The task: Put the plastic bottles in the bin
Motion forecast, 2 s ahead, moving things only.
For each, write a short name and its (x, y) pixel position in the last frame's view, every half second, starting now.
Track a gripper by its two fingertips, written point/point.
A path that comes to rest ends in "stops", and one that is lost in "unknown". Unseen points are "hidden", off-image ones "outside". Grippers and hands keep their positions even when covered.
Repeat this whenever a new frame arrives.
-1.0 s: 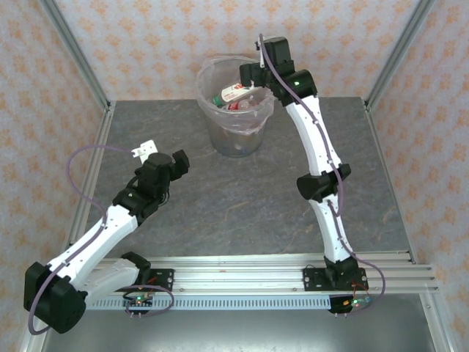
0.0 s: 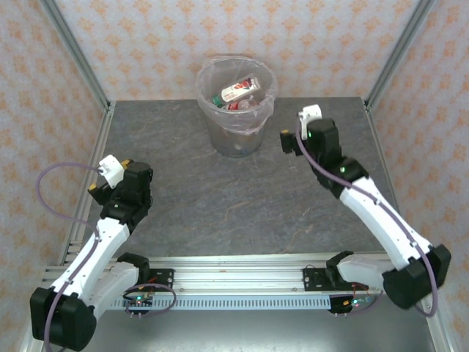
robot's left gripper: (95, 184)/(120, 166) (116, 181)/(142, 169) (132, 169)/(158, 163) stops
robot's right gripper: (288, 131)/(319, 124) (319, 162)/(346, 169) (322, 164)/(348, 172) (320, 163)/(345, 170) (322, 156)/(346, 163)

